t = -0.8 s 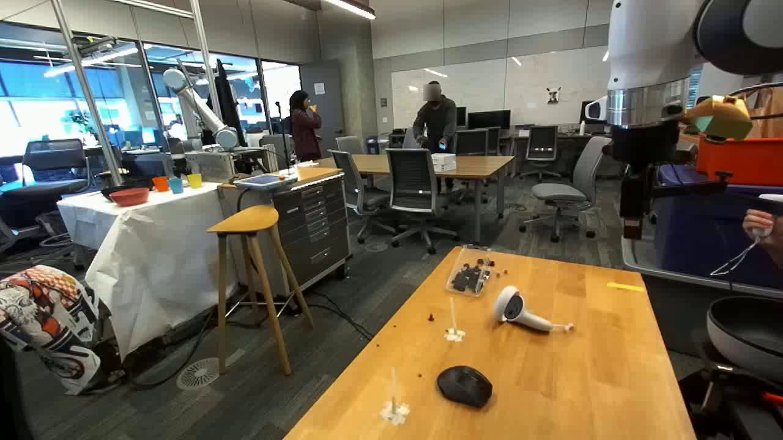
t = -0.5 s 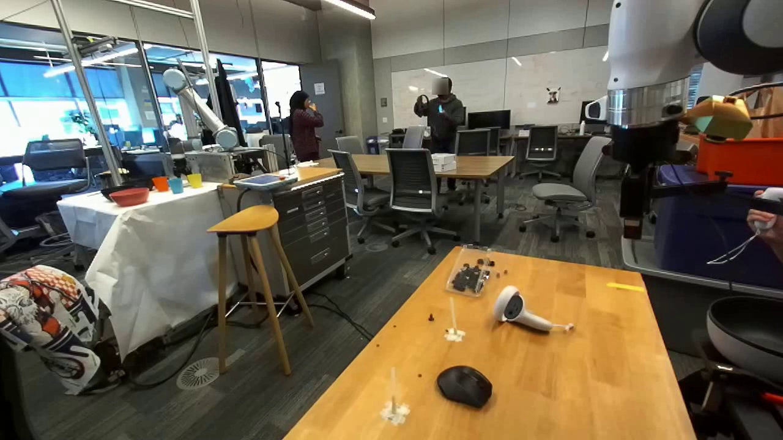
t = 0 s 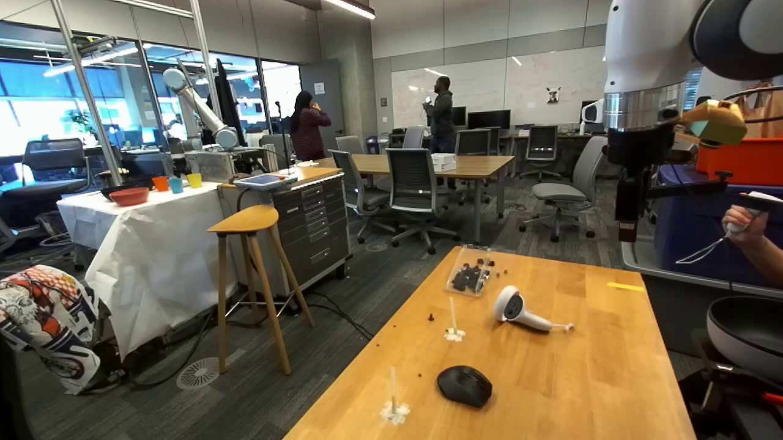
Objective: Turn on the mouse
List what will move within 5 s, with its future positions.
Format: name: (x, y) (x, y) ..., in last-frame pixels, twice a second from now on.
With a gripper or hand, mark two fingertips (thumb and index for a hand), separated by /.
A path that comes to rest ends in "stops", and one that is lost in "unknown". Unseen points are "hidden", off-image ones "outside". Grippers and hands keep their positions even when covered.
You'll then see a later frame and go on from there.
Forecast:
human hand: (746, 211)/(729, 214) (716, 215)/(700, 231) (707, 235)/(691, 252) (698, 254)/(684, 272) (693, 268)/(679, 286) (693, 277)/(680, 294) (694, 276)/(680, 293) (702, 251)/(688, 261) (710, 225)/(697, 229) (719, 204)/(705, 204) (728, 206)/(713, 204)
gripper: (636, 216)/(628, 239) (574, 238)/(563, 262) (522, 280)/(514, 297) (495, 320)/(495, 321) (488, 348)/(488, 350) (486, 362)/(485, 365) (483, 372)/(483, 374) (483, 370)/(482, 373) (480, 357)/(480, 359) (519, 319)/(519, 321) (541, 294)/(542, 295)

